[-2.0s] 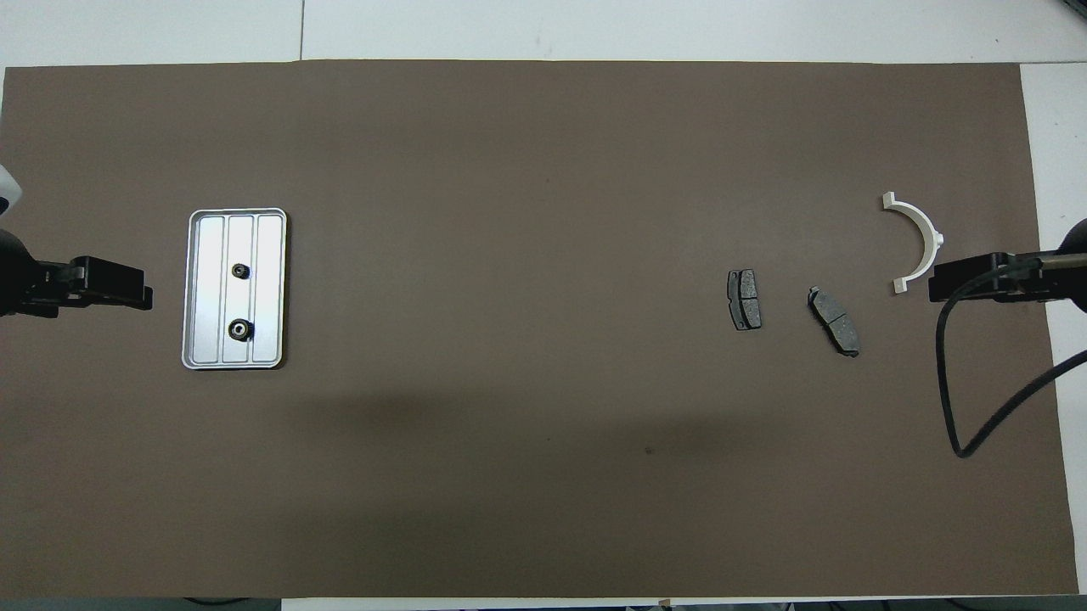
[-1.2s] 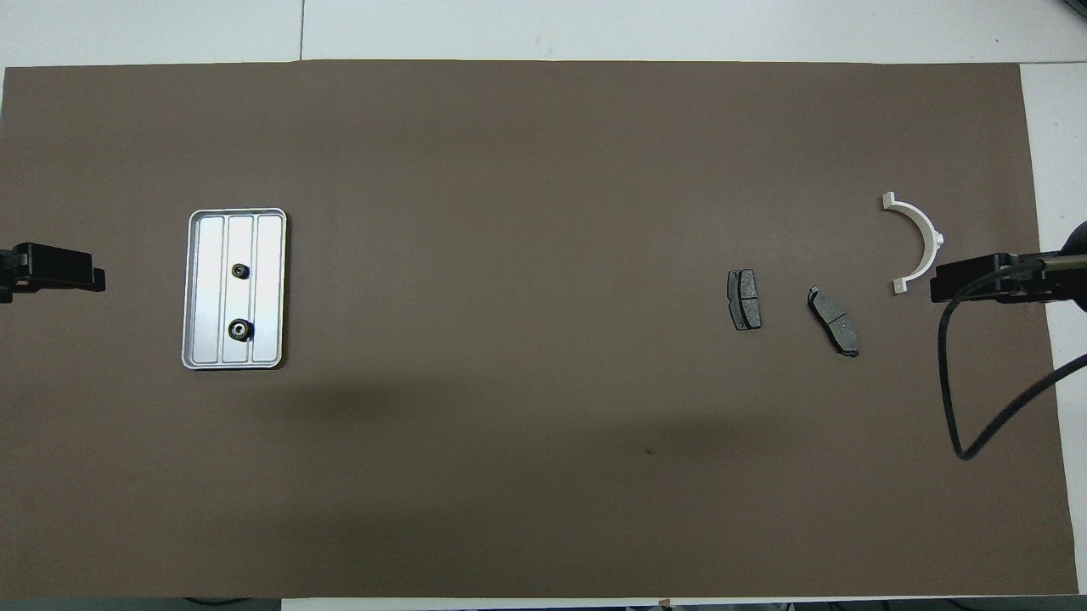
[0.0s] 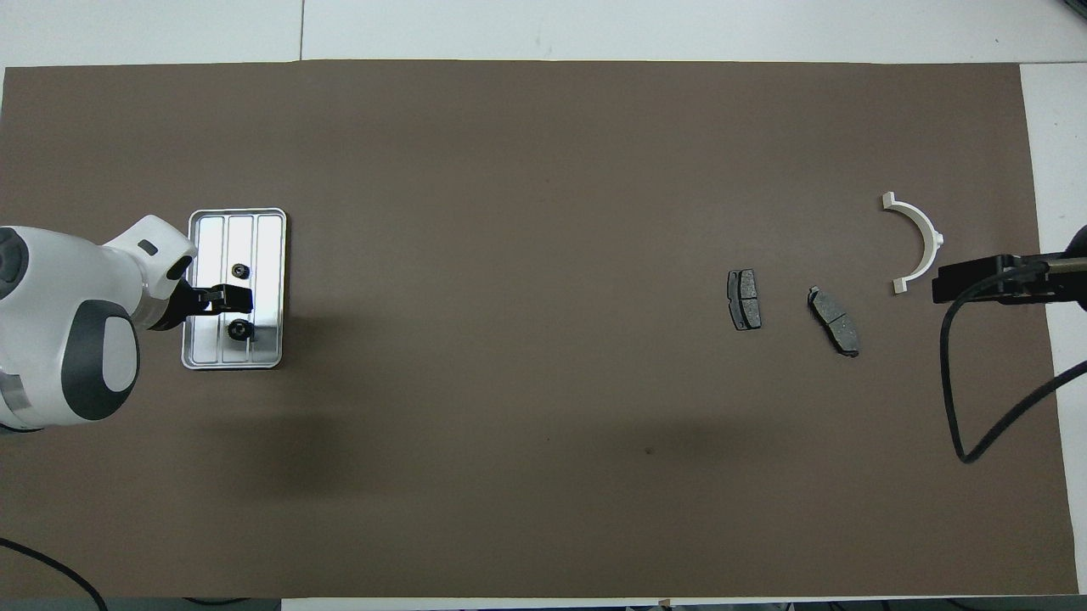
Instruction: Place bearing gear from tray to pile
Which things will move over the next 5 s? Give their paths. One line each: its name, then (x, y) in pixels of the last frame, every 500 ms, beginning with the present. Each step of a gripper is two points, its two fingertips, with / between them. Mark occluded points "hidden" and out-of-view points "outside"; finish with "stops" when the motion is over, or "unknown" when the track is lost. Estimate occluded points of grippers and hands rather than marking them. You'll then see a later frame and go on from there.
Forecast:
large black bearing gear: (241, 329) (241, 329) (241, 329) (241, 329) (238, 323) (202, 235) (430, 238) hidden hidden hidden hidden
robot's left gripper: (243, 302)/(182, 311) (256, 316)/(196, 325) (259, 324)/(200, 333) (258, 326)/(208, 334) (244, 319)/(223, 323) (200, 242)/(173, 247) (418, 255)/(393, 262) (484, 278)/(462, 286) (488, 286)/(467, 293) (488, 286)/(468, 294) (493, 293)/(473, 300)
robot's right gripper: (1042, 290)/(941, 290) (1041, 291)/(940, 291) (1041, 291)/(939, 292) (1038, 292)/(937, 292) (942, 291)/(852, 291) (863, 285)/(785, 283) (857, 282)/(780, 279) (857, 286)/(781, 274) (857, 289)/(782, 272) (856, 289)/(781, 272) (847, 290)/(772, 275)

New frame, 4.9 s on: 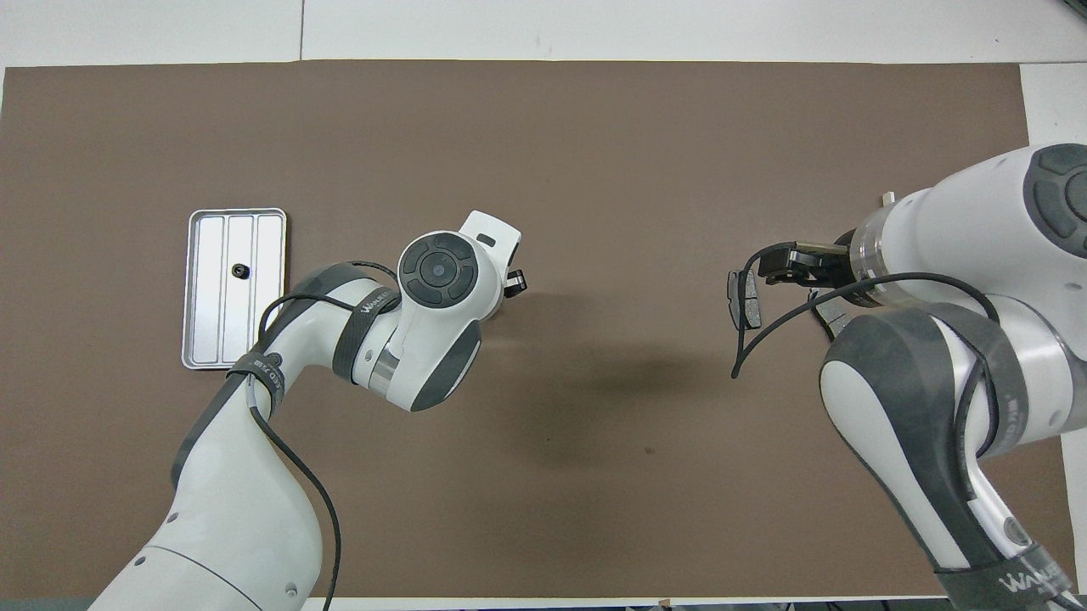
robot's left gripper: (493, 292)/(472, 299) (495, 292)/(470, 301) (422, 260)/(360, 277) (230, 231)/(162, 247) (234, 255)/(172, 269) (247, 262)/(187, 276) (254, 264)/(195, 278) (257, 267)/(204, 279) (248, 267)/(233, 270) (231, 254)/(215, 258) (177, 216)/(159, 220)
robot's right gripper: (848, 290)/(773, 275) (847, 291)/(771, 275) (844, 291)/(769, 276) (699, 316)/(629, 292) (588, 305)/(527, 279) (524, 294)/(470, 268) (511, 303)/(459, 280) (509, 304)/(458, 281) (507, 301)/(459, 280) (500, 298)/(465, 282) (493, 292)/(474, 284)

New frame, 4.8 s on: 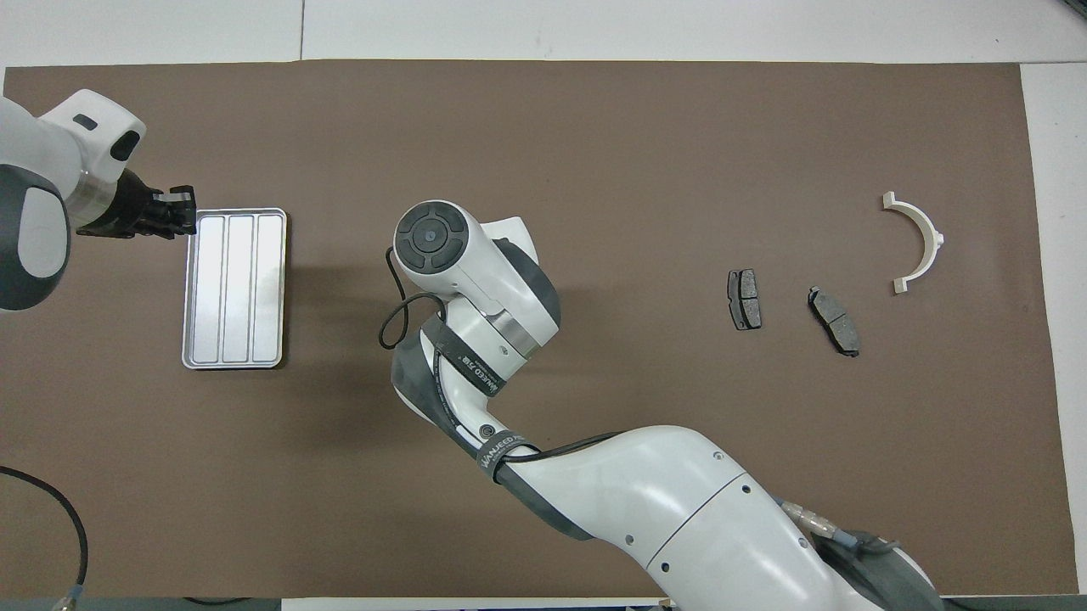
robot's left gripper: (187, 225)/(169, 229) (176, 213)/(158, 217) (283, 228)/(264, 233) (484, 275)/(466, 281) (521, 286)/(507, 291) (518, 294)/(504, 299) (519, 295)/(503, 301) (480, 250)/(419, 269) (278, 210)/(205, 225) (187, 203)/(112, 220) (95, 183)/(9, 206)
robot's right gripper: (493, 292)/(473, 284) (554, 272)/(534, 267) (795, 176)/(769, 179) (822, 194)/(800, 197) (826, 205)/(805, 209) (838, 200)/(796, 208) (837, 202)/(767, 213) (772, 226)/(696, 229) (621, 272)/(554, 256) (554, 300)/(498, 278) (549, 296)/(495, 275)

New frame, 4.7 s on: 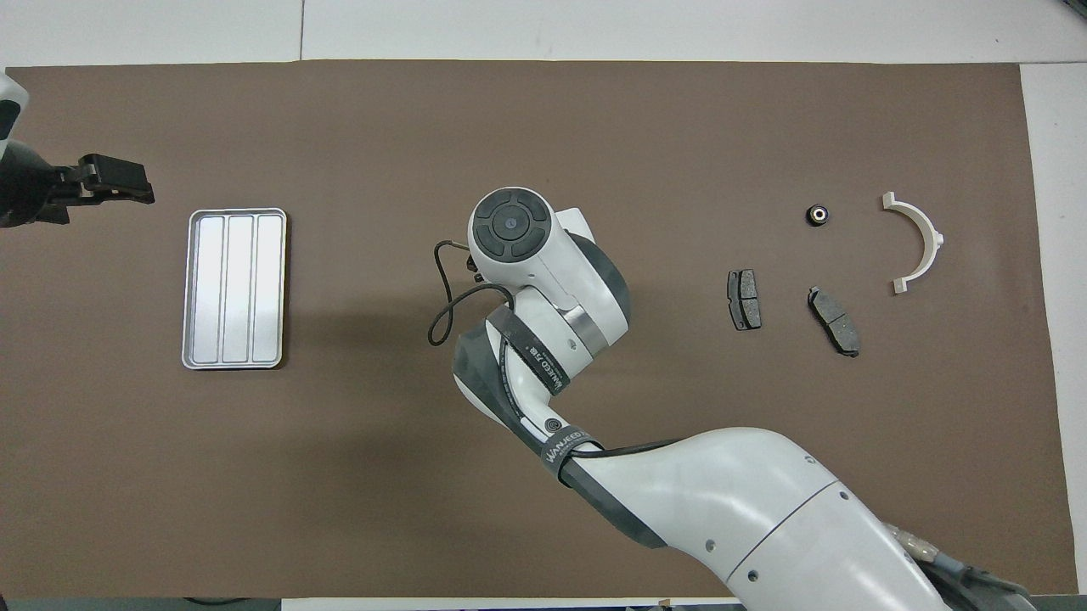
robot's left gripper: (142, 192)/(62, 211) (59, 188)/outside (57, 257)/outside (118, 266)/(28, 278) (122, 264)/(33, 276) (117, 264)/(27, 276) (125, 262)/(35, 273) (124, 261)/(33, 272) (127, 280)/(36, 290) (129, 299)/(38, 309) (129, 298)/(38, 309)
robot's right gripper: (552, 295)/(497, 273) (544, 302)/(491, 282) (529, 300)/(496, 287) (524, 295)/(511, 290) (701, 205)/(684, 204) (753, 195)/(737, 196) (759, 209)/(745, 210) (765, 210)/(737, 213) (800, 198)/(740, 203) (836, 192)/(773, 195) (920, 223)/(840, 226)

